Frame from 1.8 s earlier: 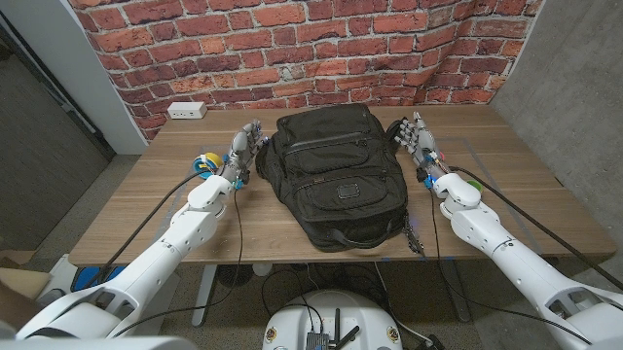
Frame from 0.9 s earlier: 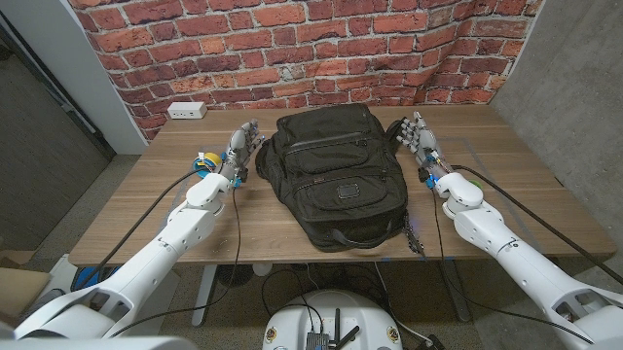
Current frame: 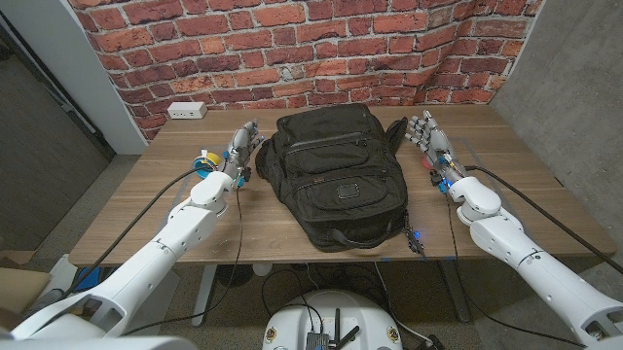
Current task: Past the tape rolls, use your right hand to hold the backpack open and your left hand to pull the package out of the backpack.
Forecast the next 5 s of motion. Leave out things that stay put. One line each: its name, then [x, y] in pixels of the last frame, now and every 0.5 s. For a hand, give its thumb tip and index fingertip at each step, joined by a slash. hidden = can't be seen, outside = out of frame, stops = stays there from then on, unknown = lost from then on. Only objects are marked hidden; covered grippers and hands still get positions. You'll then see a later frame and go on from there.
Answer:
left robot hand: [263, 137]/[255, 120] [258, 135]/[250, 119] [254, 133]/[247, 117] [252, 132]/[246, 116] [249, 134]/[243, 117] [251, 135]/[245, 117] [252, 135]/[246, 117] [253, 136]/[247, 118] [253, 137]/[247, 120] [251, 140]/[246, 122] [251, 143]/[246, 125]
right robot hand: [425, 112]/[413, 118] [426, 113]/[414, 117] [428, 117]/[416, 119] [413, 142]/[417, 123] [415, 148]/[417, 131] [415, 158]/[417, 137] [415, 169]/[417, 143] [414, 181]/[416, 151] [411, 197]/[413, 161] [410, 208]/[410, 168] [408, 212]/[404, 173]

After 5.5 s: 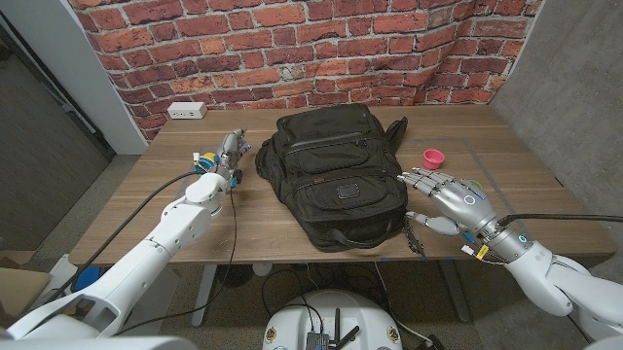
right robot hand: [406, 214]/[397, 177] [402, 213]/[392, 180] [399, 210]/[388, 180] [397, 207]/[384, 179] [396, 204]/[380, 180] [394, 200]/[378, 182] [394, 195]/[379, 182] [394, 190]/[380, 177] [394, 181]/[380, 170] [394, 172]/[381, 162] [393, 162]/[381, 153]

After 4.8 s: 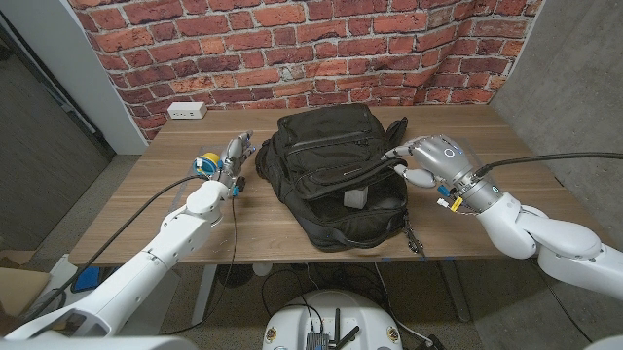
left robot hand: [255, 148]/[251, 131] [256, 148]/[252, 132] [256, 148]/[252, 132] [257, 148]/[253, 132] [257, 151]/[254, 135] [256, 154]/[254, 138] [262, 156]/[260, 140] [268, 152]/[266, 142] [273, 152]/[270, 143] [275, 156]/[271, 146] [276, 159]/[271, 148]
right robot hand: [394, 167]/[382, 158] [392, 156]/[381, 147] [389, 145]/[380, 136] [386, 134]/[380, 125] [385, 127]/[380, 118] [383, 120]/[381, 110] [381, 115]/[380, 105] [381, 112]/[380, 100] [379, 108]/[380, 97] [378, 107]/[379, 95] [375, 106]/[375, 95]

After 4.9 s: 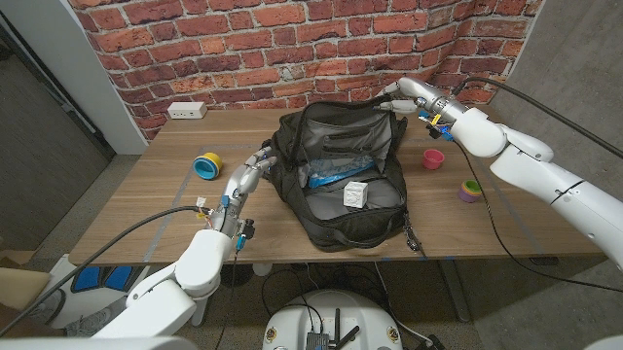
left robot hand: [275, 158]/[271, 148] [279, 162]/[272, 149] [286, 167]/[281, 153] [296, 172]/[291, 155] [309, 176]/[307, 156] [320, 177]/[323, 155] [329, 175]/[335, 153] [339, 171]/[346, 149] [344, 170]/[357, 149] [349, 172]/[365, 150] [351, 175]/[370, 154]
right robot hand: [376, 106]/[376, 95] [373, 106]/[373, 95] [370, 106]/[370, 95] [368, 105]/[367, 94] [366, 105]/[365, 94] [365, 104]/[364, 94] [365, 103]/[364, 93] stops

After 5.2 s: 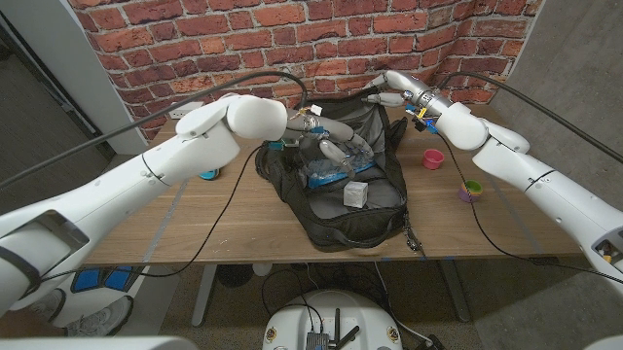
left robot hand: [351, 176]/[372, 156] [351, 180]/[375, 160] [351, 184]/[374, 163] [350, 187]/[374, 166] [349, 191]/[373, 169] [349, 196]/[371, 175] [349, 199]/[369, 180] [349, 200]/[366, 182] stops

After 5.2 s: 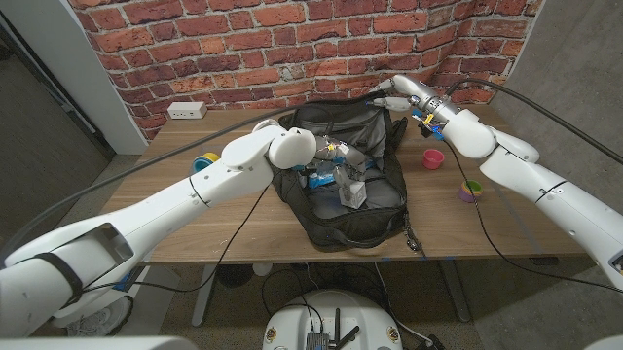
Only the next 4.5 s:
small white box package: [352, 194] [355, 193] [357, 193] [354, 189] [350, 186] [344, 183] [335, 179] [324, 175] [312, 173] [299, 171]
left robot hand: [348, 200]/[361, 183] [351, 199]/[363, 181] [354, 198]/[364, 181] [351, 194]/[361, 177] [347, 192]/[356, 174] [342, 189]/[349, 172] [333, 185]/[339, 167] [324, 180]/[327, 163] [312, 178]/[314, 162] [299, 175]/[301, 160]

